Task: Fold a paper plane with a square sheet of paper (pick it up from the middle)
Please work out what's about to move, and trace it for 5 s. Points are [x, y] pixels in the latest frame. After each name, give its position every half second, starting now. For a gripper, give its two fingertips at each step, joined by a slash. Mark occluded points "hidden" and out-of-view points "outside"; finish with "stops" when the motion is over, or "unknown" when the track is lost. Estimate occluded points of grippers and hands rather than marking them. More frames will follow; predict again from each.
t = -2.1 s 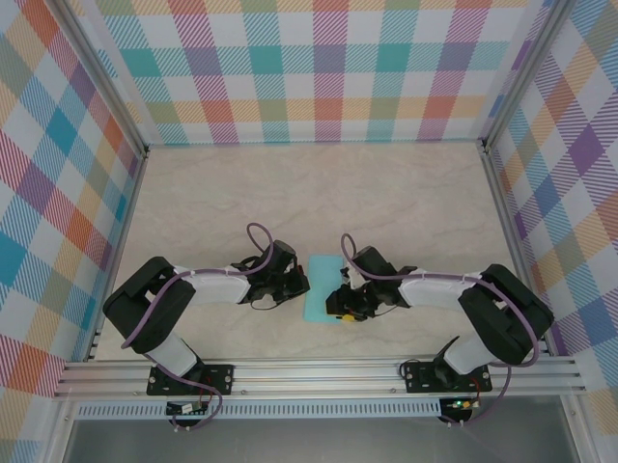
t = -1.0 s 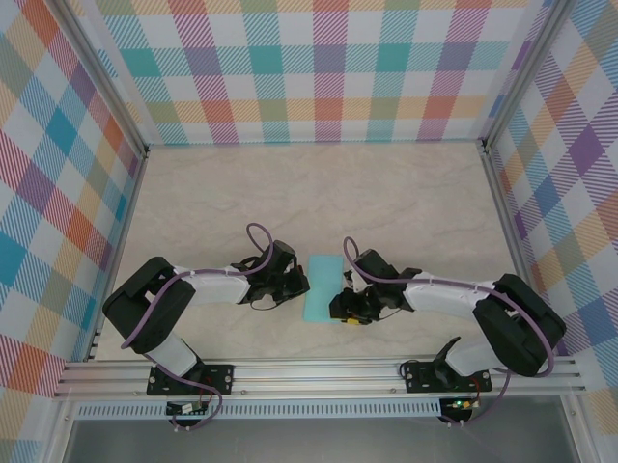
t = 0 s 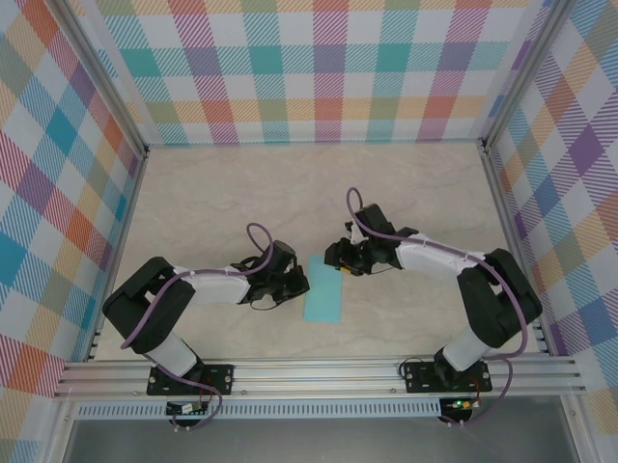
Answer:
robot's left gripper: [307, 288]/[307, 288] [306, 289]/[306, 288] [306, 288]/[306, 288] [304, 290]/[304, 290] [302, 288]/[302, 288] [305, 286]/[305, 286] [306, 284]/[306, 284] [306, 285]/[306, 285] [288, 283]/[303, 276] [258, 277]/[280, 266] [277, 291]/[294, 280]
robot's right gripper: [325, 264]/[335, 268] [325, 260]/[335, 264] [326, 255]/[336, 260] [325, 254]/[339, 261] [332, 273]/[351, 278] [313, 316]/[331, 303] [301, 321]/[318, 303] [307, 313]/[316, 304] [320, 304]/[323, 302] [336, 239]/[341, 238] [331, 296]/[345, 293]

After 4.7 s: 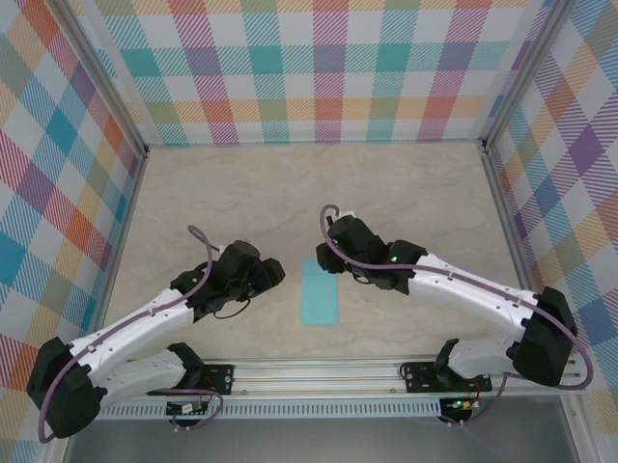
robot's left gripper: [259, 282]/[279, 272] [285, 294]/[302, 284] [291, 295]/[308, 284] [293, 296]/[308, 286] [296, 296]/[309, 287] [299, 301]/[313, 292] [300, 300]/[313, 291] [300, 305]/[312, 297] [303, 303]/[315, 296] [304, 302]/[315, 294] [307, 297]/[315, 291]
robot's right gripper: [322, 251]/[333, 248] [330, 299]/[343, 299] stops

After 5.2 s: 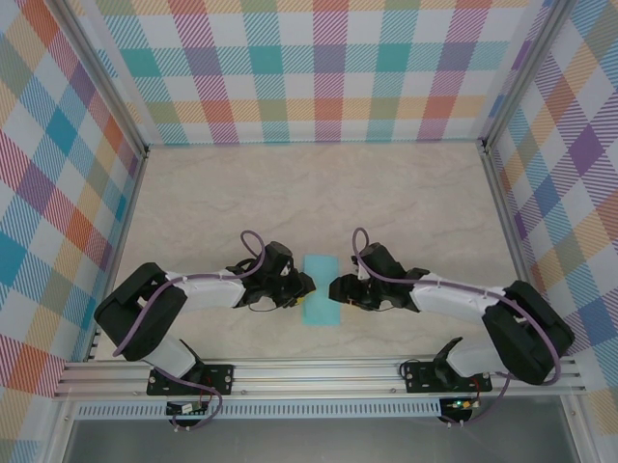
light blue folded paper: [321, 289] [322, 288] [322, 288] [322, 285] [323, 257] [317, 259] [315, 276] [317, 281] stops
robot's left gripper: [309, 295]/[315, 291] [315, 286]/[319, 283] [316, 285]/[319, 282] [310, 286]/[317, 280] [264, 271]/[285, 256] [246, 285]/[262, 272] [262, 284]/[267, 279] [283, 291]/[285, 290] [292, 296]/[293, 295] [295, 298]/[296, 297] [300, 295]/[302, 294]
robot's right gripper: [330, 295]/[345, 300] [316, 316]/[335, 307] [305, 319]/[323, 303] [325, 301]/[326, 300] [334, 256]/[335, 256] [324, 257]/[326, 257] [300, 282]/[303, 282] [308, 296]/[311, 296] stops

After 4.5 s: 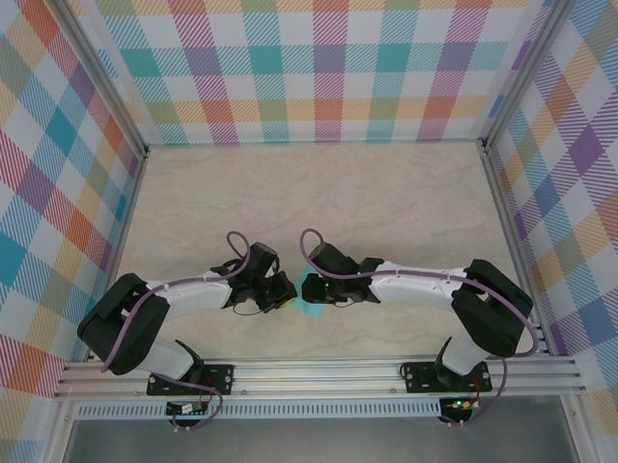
robot's left gripper: [294, 298]/[296, 297] [300, 295]/[302, 294] [300, 293]/[302, 292] [297, 294]/[299, 293] [299, 293]/[302, 292] [305, 291]/[307, 290] [306, 290]/[309, 289] [308, 288]/[310, 286] [299, 289]/[301, 287] stops
robot's right gripper: [306, 294]/[311, 294] [305, 295]/[312, 295] [307, 293]/[309, 293] [313, 289]/[315, 289] [310, 291]/[314, 291] [308, 298]/[315, 297] [307, 300]/[315, 298] [314, 295]/[316, 294] [318, 292]/[319, 292] stops

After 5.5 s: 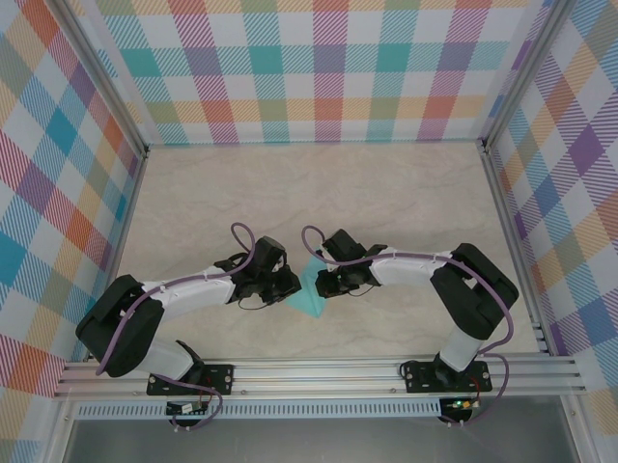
robot's left gripper: [296, 290]/[299, 289] [299, 290]/[303, 288] [305, 287]/[308, 285] [306, 287]/[307, 285] [305, 287]/[307, 285] [310, 281]/[311, 281] [310, 285]/[311, 284] stops
robot's right gripper: [320, 290]/[322, 290] [320, 292]/[323, 291] [320, 292]/[322, 291] [320, 291]/[322, 291] [320, 291]/[322, 290] [320, 291]/[322, 290] [319, 291]/[321, 290] [316, 291]/[324, 289] [317, 283]/[321, 283] [307, 300]/[311, 300] [309, 305]/[313, 306]

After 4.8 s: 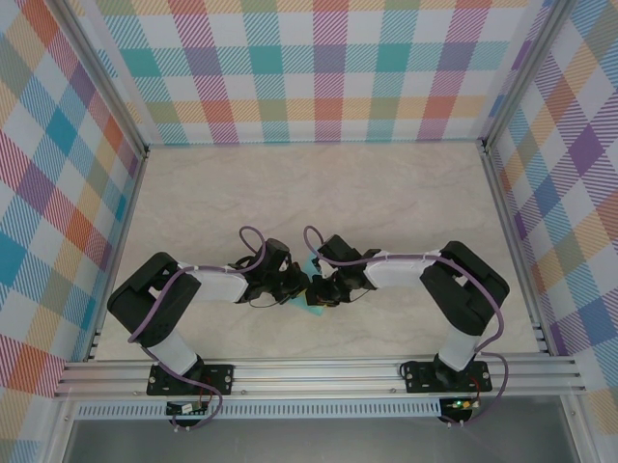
robot's right gripper: [308, 304]/[312, 304] [309, 306]/[313, 306] [311, 310]/[315, 310] [312, 311]/[317, 312] [312, 314]/[316, 315] [310, 312]/[314, 313] [315, 317]/[319, 318] [309, 310]/[313, 311] stops

